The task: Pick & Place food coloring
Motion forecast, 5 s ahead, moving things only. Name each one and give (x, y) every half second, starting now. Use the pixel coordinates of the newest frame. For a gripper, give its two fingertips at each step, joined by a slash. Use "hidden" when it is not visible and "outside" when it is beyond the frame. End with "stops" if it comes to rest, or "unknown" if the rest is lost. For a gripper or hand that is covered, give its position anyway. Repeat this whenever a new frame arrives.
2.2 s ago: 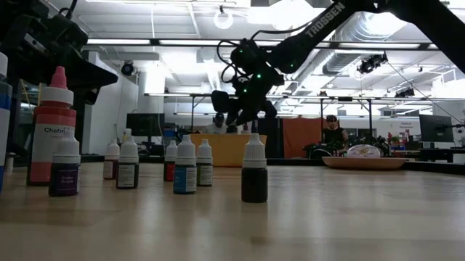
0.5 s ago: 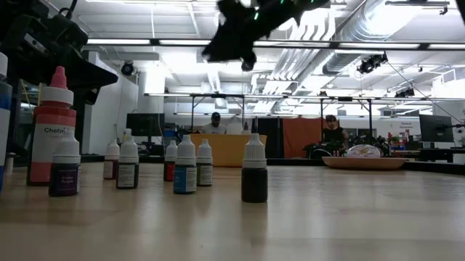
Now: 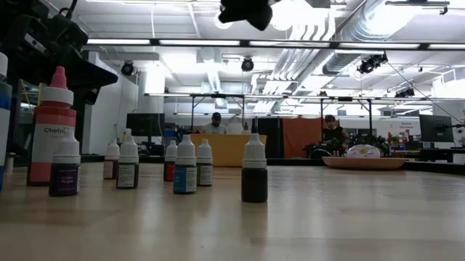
black food coloring bottle: (254, 170) (254, 170) (254, 170) (254, 170) (254, 170) (255, 166) (241, 120) (217, 47) (220, 55) (220, 88) (214, 118)
right gripper: (219, 17)/(223, 22) (288, 53)/(291, 54) (280, 119)/(286, 121) (263, 138)/(274, 139) (246, 157)/(262, 156) (240, 162)/(256, 161) (230, 116)/(242, 115) (211, 40)/(219, 41) (216, 50)/(222, 51) (217, 83)/(223, 85) (212, 110)/(218, 112)

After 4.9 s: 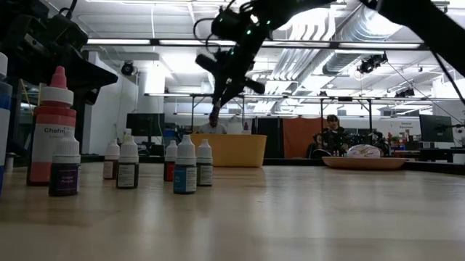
black food coloring bottle: (214, 114) (211, 133) hidden hidden hidden hidden hidden hidden hidden hidden hidden
right gripper: (214, 105)/(219, 107) (207, 131)/(214, 133) (204, 138)/(211, 139) (201, 135)/(209, 136) (197, 132)/(206, 134) (201, 117)/(209, 118) (215, 82)/(221, 84) (229, 48)/(233, 50) (222, 78)/(225, 82) (204, 131)/(209, 135) (199, 137)/(203, 144)

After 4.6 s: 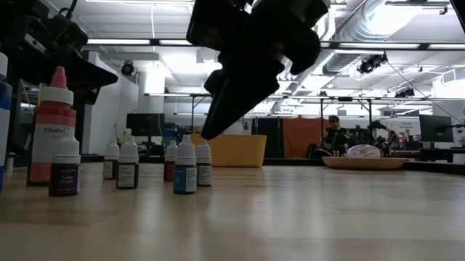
green-label food coloring bottle: (203, 163) (201, 163) (198, 163) (196, 163) (195, 163) (193, 139) (205, 102) (228, 95) hidden hidden hidden
right gripper: (202, 135)/(206, 139) (198, 137)/(202, 145) (194, 139)/(197, 151) (192, 143)/(195, 157) (194, 149)/(197, 160) (190, 126)/(195, 133) (204, 92)/(209, 96) (226, 89)/(232, 92) (225, 104)/(230, 106) (208, 130)/(213, 132) (204, 140)/(210, 141)

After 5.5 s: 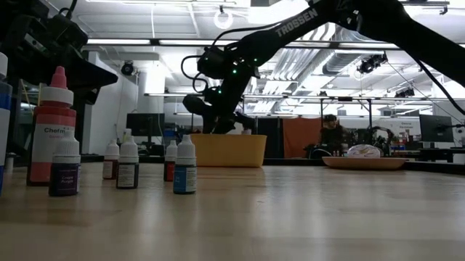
red-label food coloring bottle: (171, 162) (171, 162) (171, 162) (171, 162) (171, 162) (171, 162) (171, 162) (171, 162) (174, 151) (180, 126) (188, 97)
right gripper: (203, 140)/(211, 141) (201, 120)/(211, 127) (183, 64)/(189, 70) (182, 58)/(187, 69) (179, 71)/(183, 84) (172, 114)/(177, 123) (172, 148)/(174, 153) (168, 151)/(171, 156) (169, 143)/(173, 147) (176, 118)/(180, 121) (185, 91)/(190, 93)

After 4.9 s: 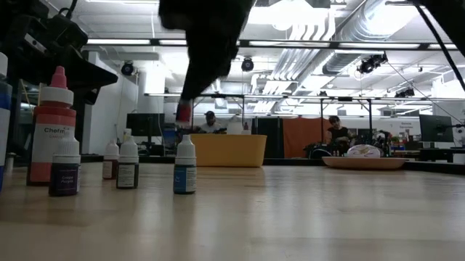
red-label food coloring bottle: (185, 105) (203, 67) (216, 69) (216, 109) hidden hidden hidden hidden hidden hidden hidden
right gripper: (181, 98)/(186, 101) (201, 61)/(206, 64) (214, 64)/(220, 67) (212, 106)/(219, 108) (207, 129)/(216, 130) (205, 132)/(216, 134) (203, 136)/(216, 137) (195, 114)/(207, 116) (189, 57)/(197, 59) (190, 5)/(194, 9) (188, 4)/(193, 8)

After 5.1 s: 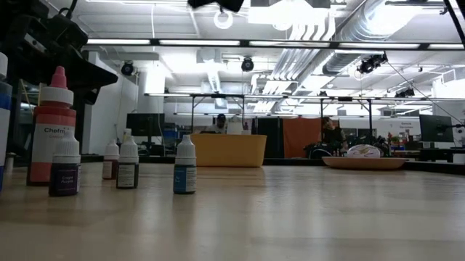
right gripper: (188, 4)/(193, 8) (183, 87)/(192, 89) (183, 132)/(201, 130) (176, 144)/(192, 147) (173, 154)/(188, 159) (171, 153)/(186, 158) (169, 155)/(181, 159) (168, 162)/(179, 166) (174, 163)/(185, 167) stops

